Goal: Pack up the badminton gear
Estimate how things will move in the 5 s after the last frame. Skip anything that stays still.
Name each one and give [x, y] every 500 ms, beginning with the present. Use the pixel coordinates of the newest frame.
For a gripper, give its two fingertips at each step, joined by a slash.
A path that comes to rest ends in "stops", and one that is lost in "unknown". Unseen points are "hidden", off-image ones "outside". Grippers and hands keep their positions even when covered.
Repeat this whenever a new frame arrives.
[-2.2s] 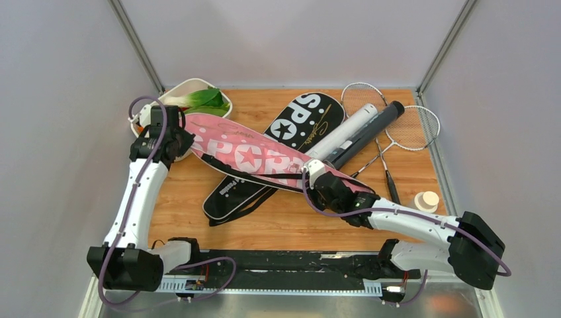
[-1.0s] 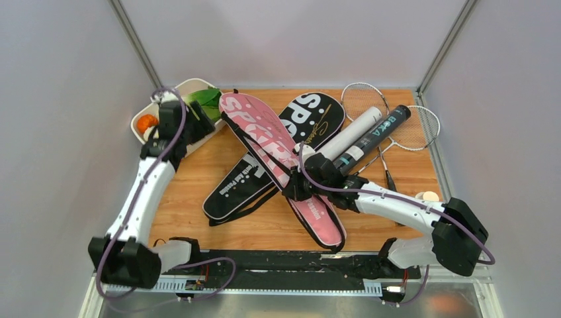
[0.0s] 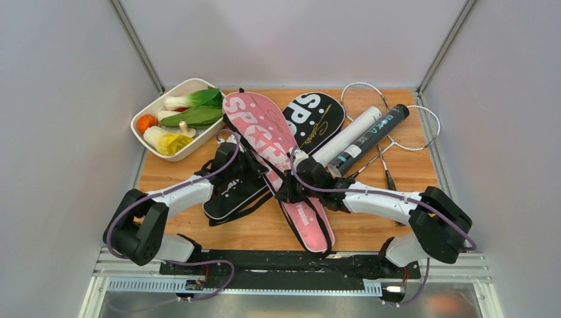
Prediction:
pink racket bag: [274, 160] [273, 160] [273, 160] [272, 161] [274, 162] [277, 159] [278, 155] [274, 146] [264, 133] [261, 134] [255, 126]
robot's left gripper: [265, 170]/[266, 169] [265, 171]/[265, 171] [265, 171]/[265, 171] [265, 172]/[265, 172] [266, 171]/[266, 171] [269, 167]/[269, 167] [272, 160]/[272, 160] [266, 150]/[266, 150] [262, 118]/[262, 118] [258, 134]/[258, 134] [258, 132]/[258, 132]
robot's right gripper: [276, 196]/[276, 196] [275, 200]/[275, 200] [275, 201]/[282, 197] [272, 202]/[277, 198] [276, 199]/[276, 199] [281, 197]/[281, 197] [287, 208]/[287, 208] [289, 224]/[289, 224] [304, 221]/[309, 217] [288, 194]/[297, 194] [281, 196]/[290, 198]

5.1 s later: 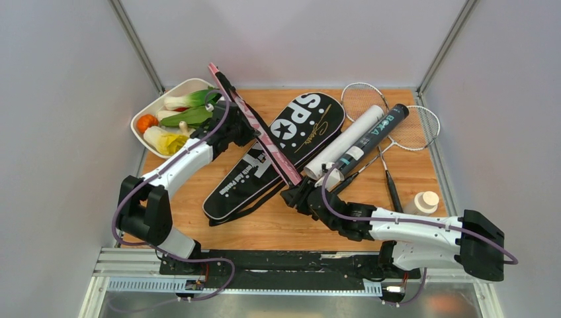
pink racket bag: [254, 125] [253, 126] [252, 126] [250, 125] [247, 124] [245, 123] [244, 123] [243, 122] [246, 127] [250, 120] [246, 117]
robot's left gripper: [258, 132]/[258, 132] [256, 136]/[256, 136] [256, 137]/[256, 137] [254, 134]/[254, 134] [252, 136]/[252, 136] [252, 138]/[252, 138] [252, 139]/[252, 139] [251, 142]/[251, 142] [251, 142]/[251, 142] [251, 122]/[251, 122] [250, 115]/[250, 115]
robot's right gripper: [282, 193]/[291, 196] [287, 186]/[295, 191] [283, 191]/[291, 195] [280, 196]/[290, 201] [282, 189]/[292, 195] [287, 184]/[295, 189] [291, 180]/[298, 185] [291, 181]/[299, 186] [298, 179]/[298, 179] [315, 186]/[315, 186] [326, 198]/[326, 198]

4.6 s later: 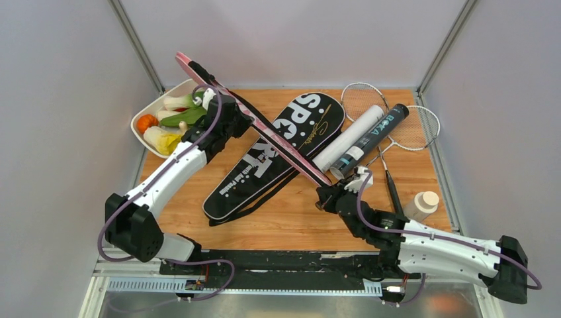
pink racket bag: [251, 119] [245, 117] [242, 126] [237, 134] [228, 137] [219, 140] [217, 143] [249, 149] [261, 151] [256, 153] [252, 155]
black racket bag: [278, 153] [278, 153] [278, 153] [278, 152] [279, 150] [280, 147] [285, 145] [311, 144] [324, 145] [319, 149] [316, 151]
robot's left gripper: [250, 118]/[250, 118] [249, 115]/[249, 115] [246, 114]/[246, 114] [230, 142]/[230, 142] [208, 148]/[208, 148] [208, 149]/[208, 149] [213, 149]/[213, 149] [246, 145]/[246, 145] [263, 151]/[265, 150] [231, 138]/[245, 136] [228, 153]/[241, 153]
robot's right gripper: [319, 189]/[319, 189] [326, 198]/[326, 198] [316, 197]/[328, 199] [294, 177]/[310, 187] [282, 174]/[293, 189] [276, 167]/[282, 176] [288, 156]/[288, 156] [316, 122]/[316, 122] [331, 110]/[331, 110] [322, 113]/[322, 113] [322, 112]/[322, 112]

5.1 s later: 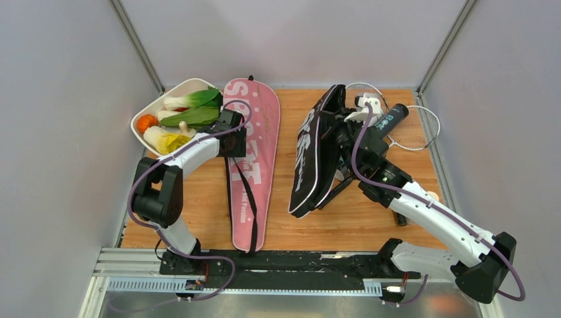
pink racket bag: [252, 155] [260, 155] [269, 159] stops
black racket bag: [317, 151] [320, 152] [315, 146] [290, 123] [280, 149] [276, 150] [271, 152] [268, 151] stops
robot's left gripper: [226, 154]/[240, 154] [237, 154]/[248, 154] [248, 137]/[260, 136] [212, 89]/[228, 85] [235, 157]/[248, 157] [249, 172]/[263, 177] [248, 174]/[262, 180] [254, 173]/[254, 173] [245, 168]/[245, 168] stops
robot's right gripper: [322, 112]/[322, 112] [325, 112]/[325, 112] [320, 106]/[320, 106] [305, 71]/[305, 71] [285, 156]/[285, 156] [273, 154]/[273, 154] [271, 153]/[271, 153] [273, 140]/[290, 140] [383, 126]/[398, 130] [381, 170]/[396, 174] [381, 178]/[390, 180]

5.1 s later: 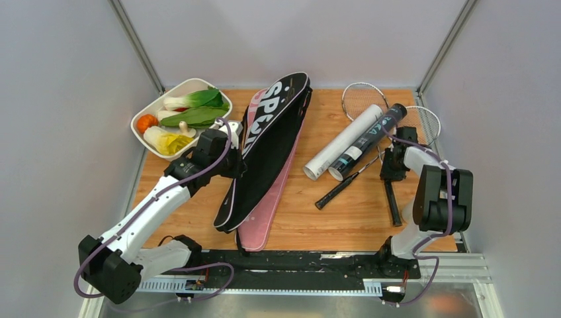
white shuttlecock tube: [344, 141] [337, 138] [315, 128] stops
black shuttlecock tube: [367, 141] [360, 138] [340, 127] [334, 128] stops
white badminton racket: [377, 149] [373, 148] [375, 143] [377, 142] [377, 142] [376, 142] [376, 142] [375, 140] [370, 142] [347, 165] [371, 189]
robot's left gripper: [246, 168]/[246, 168] [244, 168]/[244, 168] [245, 169]/[245, 169] [246, 170]/[246, 170] [250, 169]/[250, 169] [250, 167]/[250, 167] [252, 168]/[252, 168] [252, 169]/[252, 169] [253, 168]/[253, 168] [258, 166]/[258, 166] [258, 164]/[258, 164]
robot's right gripper: [382, 178]/[388, 179] [376, 171]/[380, 172] [378, 161]/[383, 161] [384, 139]/[389, 140] [342, 138]/[342, 138] [361, 162]/[371, 168] [356, 163]/[365, 169] [361, 161]/[363, 162] [369, 150]/[370, 150] [348, 170]/[348, 170] [336, 191]/[349, 195]

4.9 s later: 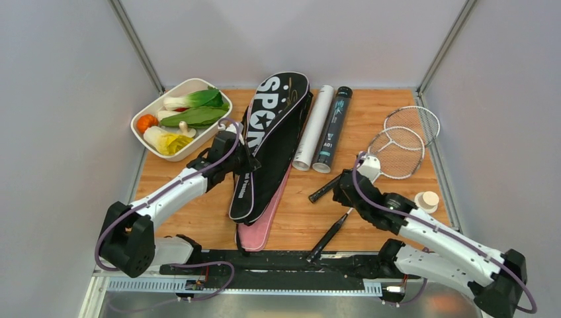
white badminton racket: [370, 188] [379, 196] [380, 196] [380, 195] [379, 189] [371, 150] [332, 150] [316, 179] [321, 192] [324, 201] [319, 201]
robot's right gripper: [335, 189]/[346, 191] [333, 205]/[347, 216] [337, 213]/[350, 227] [339, 225]/[351, 239] [339, 224]/[341, 227] [348, 190]/[352, 194] [330, 198]/[335, 198] [323, 228]/[329, 227] [333, 242]/[338, 240] [337, 249]/[342, 247] [337, 251]/[342, 249]

